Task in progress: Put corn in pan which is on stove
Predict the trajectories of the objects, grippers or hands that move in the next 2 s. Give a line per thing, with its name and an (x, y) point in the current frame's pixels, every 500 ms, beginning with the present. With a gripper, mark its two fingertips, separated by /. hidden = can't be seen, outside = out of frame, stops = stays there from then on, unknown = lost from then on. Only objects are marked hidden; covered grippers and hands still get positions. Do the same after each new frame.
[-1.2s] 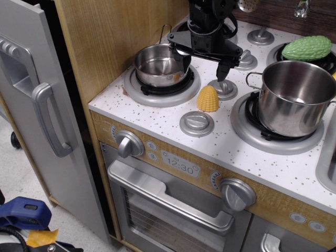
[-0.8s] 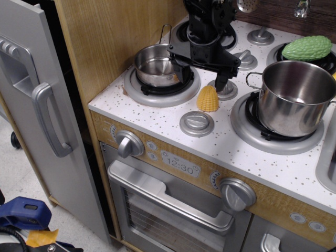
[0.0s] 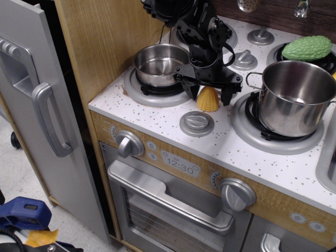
yellow toy corn: (208, 99) (205, 87) (198, 70) (175, 54) (154, 53)
black robot gripper: (194, 100)/(226, 106) (192, 87)/(220, 93) (187, 70)/(211, 76) (164, 53)/(187, 61) (143, 43)/(166, 53)

